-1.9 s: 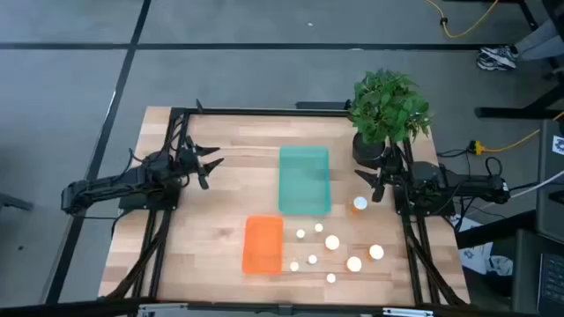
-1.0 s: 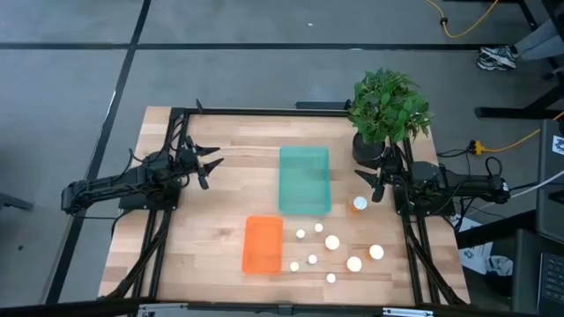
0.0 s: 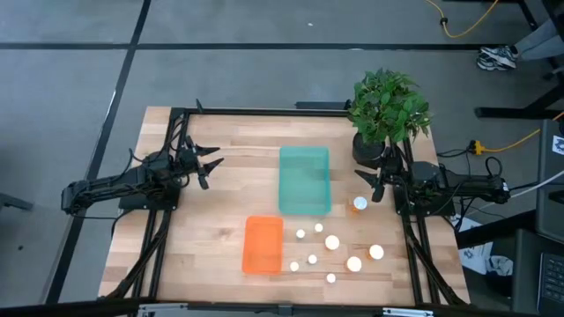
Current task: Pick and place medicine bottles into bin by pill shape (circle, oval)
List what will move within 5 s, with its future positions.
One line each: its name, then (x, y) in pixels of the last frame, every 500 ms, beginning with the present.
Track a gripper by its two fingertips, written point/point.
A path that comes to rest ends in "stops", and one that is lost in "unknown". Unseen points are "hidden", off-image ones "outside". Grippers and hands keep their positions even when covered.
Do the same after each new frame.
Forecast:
robot's right gripper: (355, 171)/(357, 163) (355, 171)/(357, 163) (355, 170)/(357, 163) (355, 171)/(357, 164) (355, 170)/(357, 163) (355, 170)/(357, 163) (359, 165)/(361, 158) (378, 184)/(373, 176) (369, 225)/(369, 218) (382, 222)/(385, 213) (378, 223)/(381, 213)

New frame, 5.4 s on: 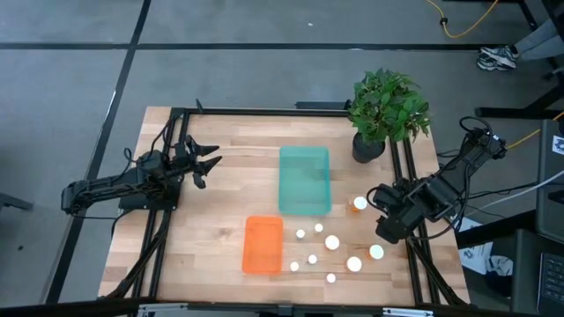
robot's right gripper: (378, 222)/(385, 205) (385, 213)/(393, 199) (383, 222)/(390, 209) (381, 223)/(388, 210) (379, 222)/(386, 209) (372, 222)/(379, 209) (366, 215)/(374, 202) (359, 216)/(365, 202) (356, 215)/(364, 199) (354, 211)/(363, 195) (351, 210)/(359, 197)

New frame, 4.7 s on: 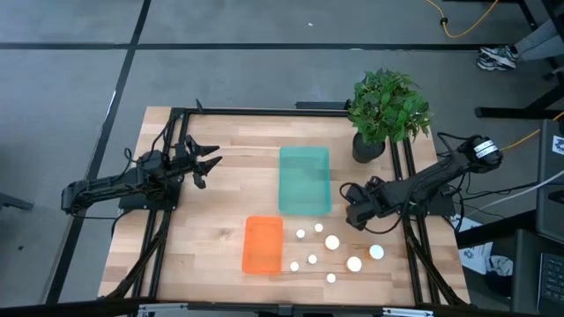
amber pill bottle with white cap: hidden hidden hidden (326, 180) (312, 165) hidden (310, 167) stops
robot's right gripper: (353, 210)/(362, 194) (353, 211)/(359, 201) (348, 208)/(353, 198) (318, 179)/(325, 168) (311, 170)/(317, 161) (310, 170)/(316, 161) (310, 169)/(316, 161) (309, 170)/(315, 162) (307, 172)/(316, 160) (303, 170)/(312, 156) (351, 222)/(358, 203)

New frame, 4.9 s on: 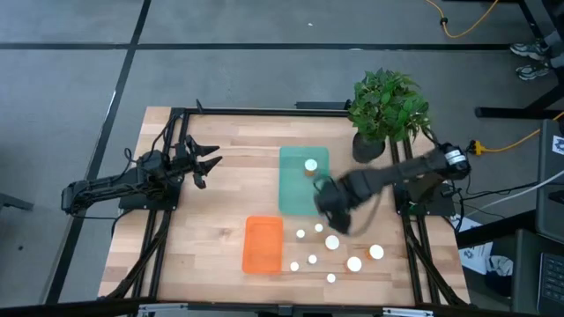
amber pill bottle with white cap: (375, 253) hidden (375, 253) (375, 253) hidden hidden hidden hidden hidden hidden (290, 173)
robot's right gripper: (342, 214)/(349, 196) (370, 253)/(375, 232) (395, 271)/(409, 255) (393, 272)/(406, 259) (378, 261)/(389, 246) (367, 253)/(377, 238) (365, 253)/(375, 238) (367, 247)/(374, 237) (356, 215)/(364, 205) (307, 194)/(311, 183) (291, 181)/(294, 171)

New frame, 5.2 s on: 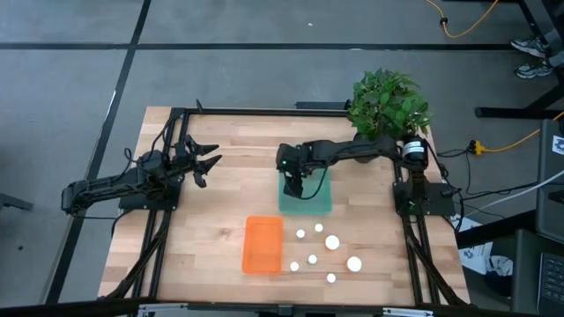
amber pill bottle with white cap: (331, 243) (331, 243) (331, 243) (331, 243) (331, 243) (331, 243) (331, 243) (331, 243) (329, 244) (328, 245) (321, 234)
robot's right gripper: (289, 182)/(291, 172) (288, 180)/(292, 168) (289, 175)/(294, 162) (322, 202)/(323, 185) (362, 220)/(366, 204) (354, 236)/(356, 222) (343, 245)/(341, 230) (333, 252)/(330, 237) (330, 252)/(327, 237) (327, 254)/(323, 239) (326, 253)/(324, 240)

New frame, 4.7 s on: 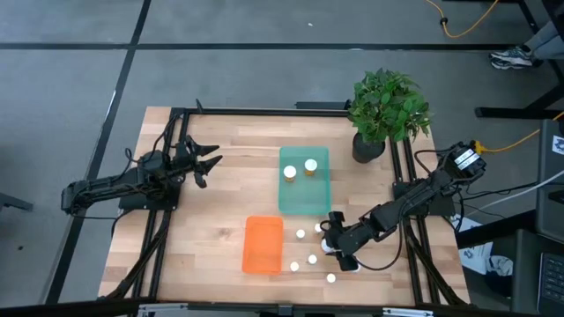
amber pill bottle with white cap: (328, 246) (317, 226) (306, 206) (297, 194) (290, 194) stops
robot's right gripper: (327, 254)/(323, 239) (327, 253)/(326, 240) (306, 222)/(307, 207) (292, 201)/(295, 189) (287, 200)/(290, 187) (289, 196)/(294, 181) (344, 216)/(348, 199) (380, 254)/(383, 237) (371, 273)/(375, 256) (362, 272)/(364, 256) (346, 269)/(346, 252)

